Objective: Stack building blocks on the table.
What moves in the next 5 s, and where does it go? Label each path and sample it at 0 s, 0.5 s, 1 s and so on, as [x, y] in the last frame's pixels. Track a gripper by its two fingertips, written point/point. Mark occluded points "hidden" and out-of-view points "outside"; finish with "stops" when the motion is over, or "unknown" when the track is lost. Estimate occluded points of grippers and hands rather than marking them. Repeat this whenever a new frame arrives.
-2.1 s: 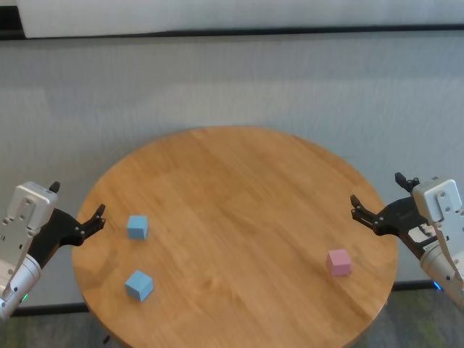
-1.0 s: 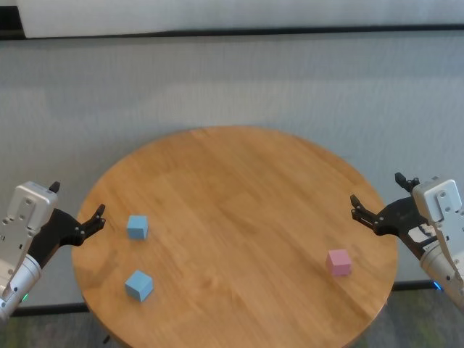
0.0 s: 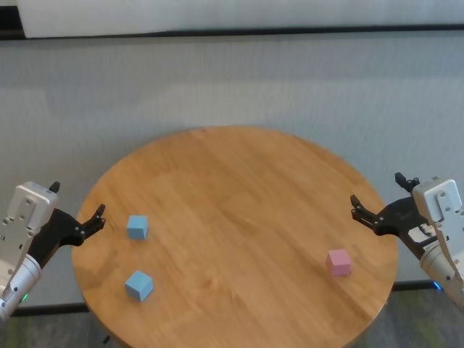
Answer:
robot's left gripper: [58, 180]/[100, 201] [60, 180]/[102, 202] [76, 191]/[116, 216] [105, 222]/[139, 250] [119, 248]/[151, 275] [114, 256]/[146, 282] [114, 257]/[146, 282] [118, 258]/[150, 283] [122, 261]/[153, 286] [123, 265]/[154, 289] [123, 267]/[154, 289]

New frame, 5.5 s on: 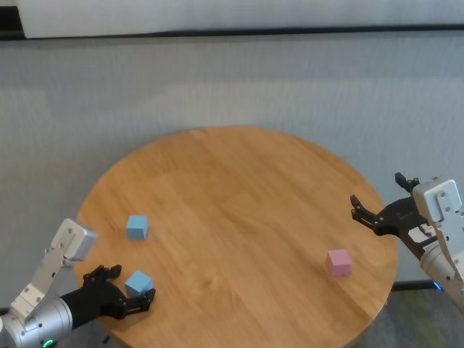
light blue cube: [139, 286] [139, 285] [138, 284] [139, 283] [141, 281] [143, 279] [169, 264] [195, 258] [220, 265] [231, 268] [242, 270]
robot's left gripper: [122, 266]/[153, 288] [121, 266]/[153, 289] [123, 268]/[151, 288] [128, 271]/[147, 284] [131, 273]/[143, 283] [140, 270]/[151, 280] [167, 256]/[178, 268] [195, 250]/[205, 263] [219, 255]/[229, 269] [238, 261]/[247, 275] [244, 262]/[253, 275]

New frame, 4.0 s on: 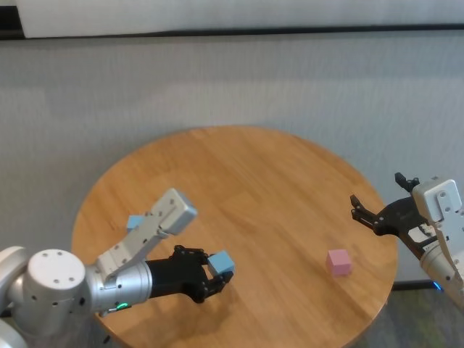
light blue cube: [220, 265] [231, 268] [242, 270] [236, 272] [231, 274] [232, 275] stops
robot's left gripper: [219, 255]/[229, 269] [238, 261]/[247, 275] [244, 262]/[253, 275] [238, 263]/[247, 276] [233, 265]/[242, 278] [232, 264]/[243, 280] [229, 258]/[247, 282] [223, 242]/[247, 271] [202, 206]/[233, 233] [177, 181]/[213, 203] [162, 171]/[199, 193]

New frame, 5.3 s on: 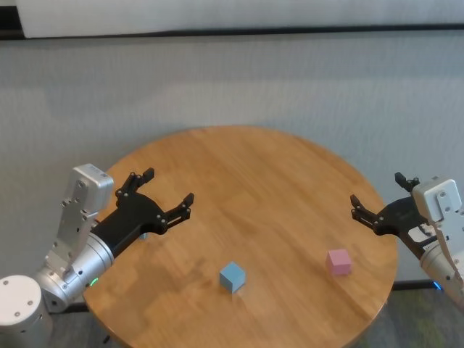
robot's right gripper: [351, 201]/[390, 180] [351, 201]/[390, 180] [351, 201]/[390, 180] [351, 201]/[390, 180] [351, 201]/[390, 180] [351, 201]/[390, 180] [351, 201]/[390, 180] [351, 201]/[390, 180] [350, 201]/[390, 181] [349, 204]/[389, 189] [337, 221]/[378, 210]

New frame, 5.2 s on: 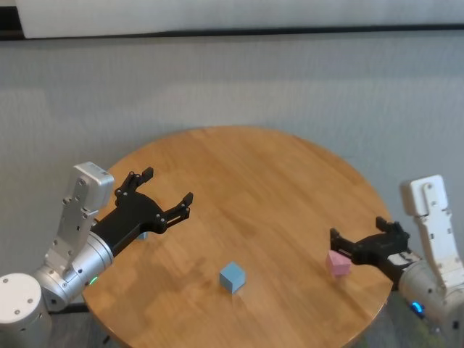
robot's right gripper: [331, 231]/[372, 220] [319, 248]/[359, 236] [315, 255]/[355, 245] [315, 261]/[354, 253] [314, 264]/[353, 257] [314, 264]/[353, 257] [314, 264]/[353, 258] [314, 263]/[353, 257] [315, 263]/[351, 257] [321, 262]/[345, 258] [325, 261]/[341, 259]

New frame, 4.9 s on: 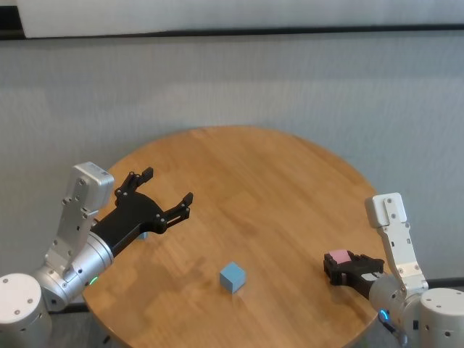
pink cube: [340, 262] [340, 262] [337, 256] [301, 248] [273, 245] [254, 251] [243, 257] [241, 265] [241, 268] stops
robot's right gripper: [325, 261]/[341, 259] [326, 261]/[340, 259] [320, 256]/[334, 253] [291, 250]/[305, 244] [259, 250]/[271, 242] [239, 256]/[250, 247] [226, 268]/[236, 257] [224, 276]/[234, 264] stops

